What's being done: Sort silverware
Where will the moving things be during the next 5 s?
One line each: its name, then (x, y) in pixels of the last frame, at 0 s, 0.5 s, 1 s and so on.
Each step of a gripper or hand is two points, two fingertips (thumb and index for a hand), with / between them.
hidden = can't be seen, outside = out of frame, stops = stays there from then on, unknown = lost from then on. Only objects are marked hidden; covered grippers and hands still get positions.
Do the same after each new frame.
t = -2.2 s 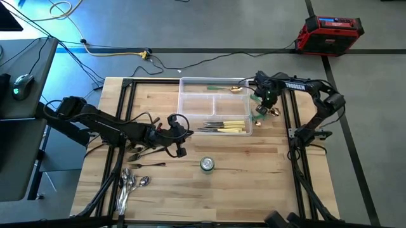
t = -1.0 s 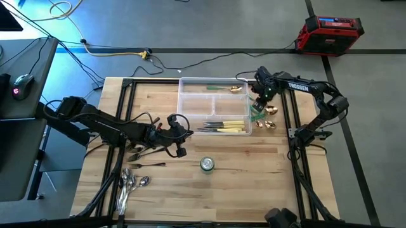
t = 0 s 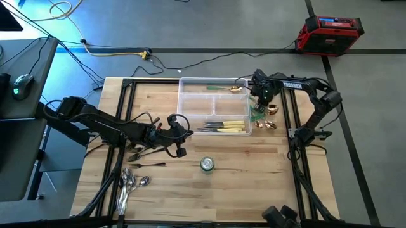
green-handled gold spoon: (263, 103) (249, 82) (228, 85) (226, 89) (225, 90) stops
green-handled gold spoon: (263, 118) (263, 118) (263, 118) (263, 118) (263, 118) (263, 118) (263, 118) (263, 117) (263, 115) (256, 103) (232, 84)
robot's right gripper: (262, 105)/(262, 104) (248, 84)/(248, 84) (228, 88)/(228, 88) (228, 91)/(228, 90) (233, 88)/(233, 85) (254, 112)/(255, 109) (263, 119)/(266, 115) (264, 123)/(266, 120) (263, 122)/(263, 121) (260, 104)/(260, 104) (235, 89)/(235, 89)

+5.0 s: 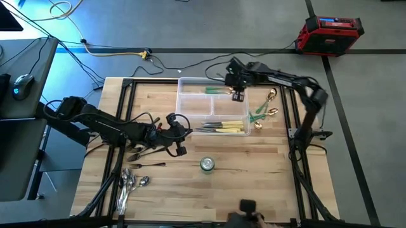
green-handled gold spoon: (232, 84) (221, 89) (220, 90) stops
small green-handled gold spoon: (254, 119) (254, 119) (254, 119) (254, 119) (254, 119) (254, 119) (255, 119) (256, 119) (259, 116) (255, 107) (241, 95)
operator's hand: (256, 224)/(258, 215) (248, 218)/(244, 208) outside outside outside outside outside outside outside outside outside
robot's right gripper: (235, 89)/(235, 89) (229, 92)/(229, 92) (233, 89)/(232, 88) (237, 89)/(237, 85) (248, 103)/(248, 101) (256, 114)/(259, 111) (251, 118)/(255, 113) (253, 119)/(255, 117) (259, 116)/(259, 116) (260, 101)/(260, 101) (239, 88)/(239, 88)

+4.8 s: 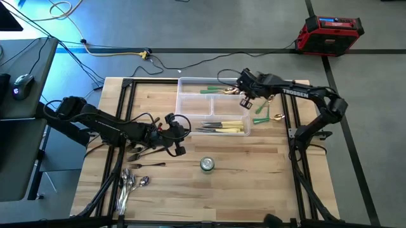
small green-handled gold spoon: (250, 99) (228, 90) (225, 90) (221, 90) stops
small green-handled gold spoon: (269, 118) (269, 118) (269, 118) (269, 118) (269, 118) (269, 119) (269, 122) (270, 125) (267, 128) stops
small green-handled gold spoon: (268, 120) (268, 120) (268, 120) (268, 120) (268, 120) (268, 120) (269, 122) (269, 123) (266, 126) (264, 126) (263, 128)
robot's right gripper: (249, 92)/(249, 92) (230, 89)/(230, 89) (228, 89)/(228, 87) (234, 104)/(234, 98) (261, 117)/(261, 112) (263, 106)/(263, 101) (272, 121)/(271, 116) (273, 124)/(273, 124) (269, 130)/(269, 129) (265, 126)/(266, 123) (263, 131)/(263, 128)

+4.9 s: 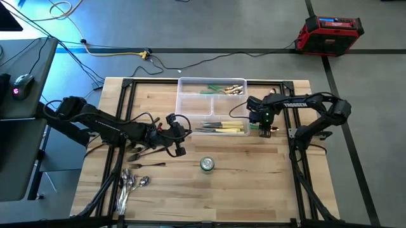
small green-handled gold spoon: (264, 128) (264, 131) (264, 134) (266, 135) (268, 136) (276, 139) (242, 101) (227, 87) (224, 88) (221, 88) (221, 89)
small green-handled gold spoon: (263, 127) (261, 130) (257, 136) (256, 138) (255, 139) (249, 148) stops
robot's right gripper: (263, 130)/(263, 127) (264, 136)/(264, 133) (264, 135)/(264, 132) (263, 137)/(262, 134) (263, 136)/(263, 136) (277, 140)/(277, 140) (242, 102)/(243, 102) (226, 88)/(226, 88) (228, 88)/(228, 84) (232, 117)/(232, 113) (243, 149)/(245, 146)

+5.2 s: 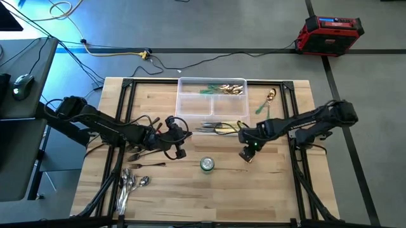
clear plastic cutlery tray: (213, 106) (213, 106) (212, 106) (208, 108) (202, 110) (197, 111) (200, 109) (203, 107) (208, 106) stops
green-handled gold spoon: (223, 91) (223, 91) (223, 91) (221, 93) (217, 95) (214, 97) (216, 95) (219, 93) (222, 90) stops
green-handled gold spoon: (218, 92) (218, 92) (217, 92) (214, 93) (210, 95) (207, 96) (209, 94) (212, 92) (215, 90) stops
small green-handled gold spoon: (221, 90) (221, 90) (221, 90) (218, 91) (214, 93) (211, 95) (214, 93) (216, 91) (219, 89) stops
small green-handled gold spoon: (221, 89) (221, 89) (220, 89) (218, 90) (213, 92) (210, 93) (213, 91) (216, 90) (218, 88) stops
small green-handled gold spoon: (249, 149) (249, 149) (247, 151) (245, 144) (243, 132) (242, 124) (241, 130) (240, 135) (241, 132) (238, 126) (235, 111)
robot's left gripper: (192, 133)/(192, 133) (192, 133)/(192, 133) (192, 133)/(192, 133) (192, 133)/(192, 133) (189, 131)/(189, 131) (183, 120)/(183, 121) (187, 117)/(186, 122) (201, 116)/(201, 117) (205, 114)/(204, 116) (206, 107)/(205, 112) (206, 100)/(206, 106)
robot's right gripper: (246, 154)/(249, 150) (248, 151)/(253, 147) (249, 153)/(252, 150) (251, 159)/(251, 159) (242, 137)/(242, 137) (243, 125)/(243, 125) (241, 135)/(241, 135) (245, 135)/(245, 135) (245, 135)/(245, 135) (239, 126)/(239, 126) (236, 114)/(236, 114)

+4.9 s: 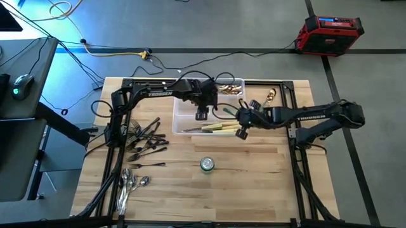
small green-handled gold spoon: (235, 116) (233, 91) (226, 80) (226, 83) (228, 87) stops
robot's left gripper: (208, 103)/(208, 109) (194, 91)/(195, 98) (184, 99)/(187, 106) (177, 118)/(181, 123) (179, 123)/(184, 128) (181, 133)/(185, 138) (185, 135)/(188, 141) (186, 139)/(188, 146) stops
robot's right gripper: (238, 118)/(238, 118) (231, 90)/(231, 90) (228, 82)/(228, 82) (226, 83)/(227, 82) (227, 81)/(229, 76) (254, 98)/(258, 93) (264, 106)/(266, 101) (263, 107)/(262, 102) (263, 102)/(263, 102) (264, 101)/(264, 101) (264, 99)/(268, 96)

